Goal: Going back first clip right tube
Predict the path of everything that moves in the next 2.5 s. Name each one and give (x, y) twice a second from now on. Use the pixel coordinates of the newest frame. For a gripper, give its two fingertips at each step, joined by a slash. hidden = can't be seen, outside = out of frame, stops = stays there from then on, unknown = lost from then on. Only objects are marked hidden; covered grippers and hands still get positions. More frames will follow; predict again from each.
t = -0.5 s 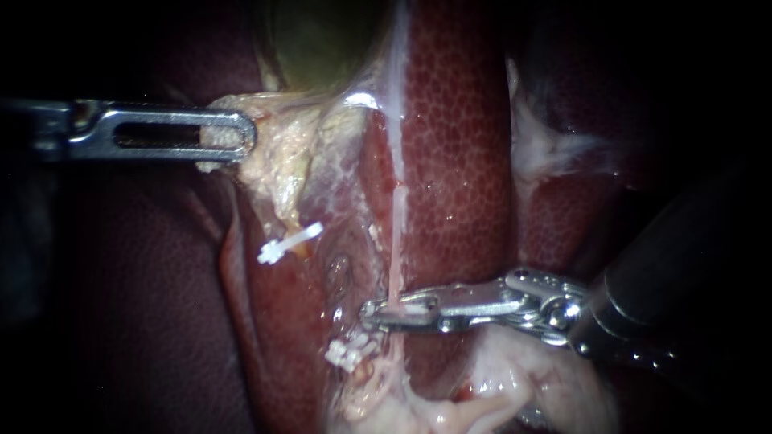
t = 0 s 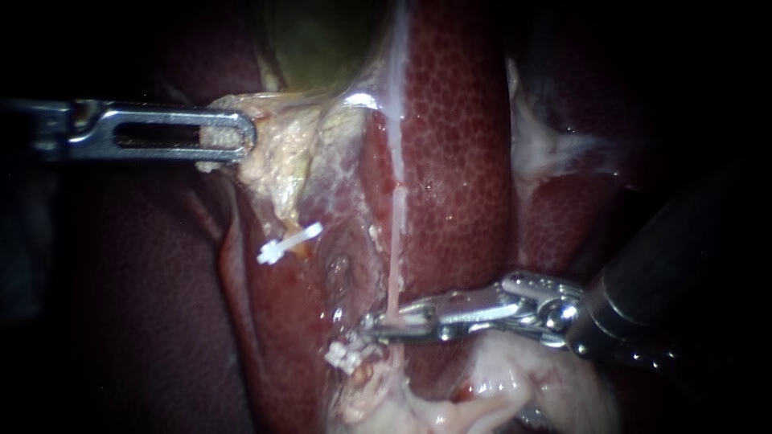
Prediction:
gallbladder with pale duct stump: (304, 92) (304, 92) (304, 92) (306, 92) (317, 95) (326, 96)
white surgical clip: (289, 244) (289, 244) (289, 244) (296, 245) (325, 249) (352, 250)
left gripper: (256, 131)/(252, 145) (256, 131)/(252, 145) (256, 131)/(252, 145) (263, 133)/(259, 146) (303, 148)/(300, 161) (344, 166)/(340, 178)
right gripper: (365, 321)/(365, 332) (404, 279)/(405, 313) (443, 238)/(445, 295) (477, 205)/(480, 277) stops

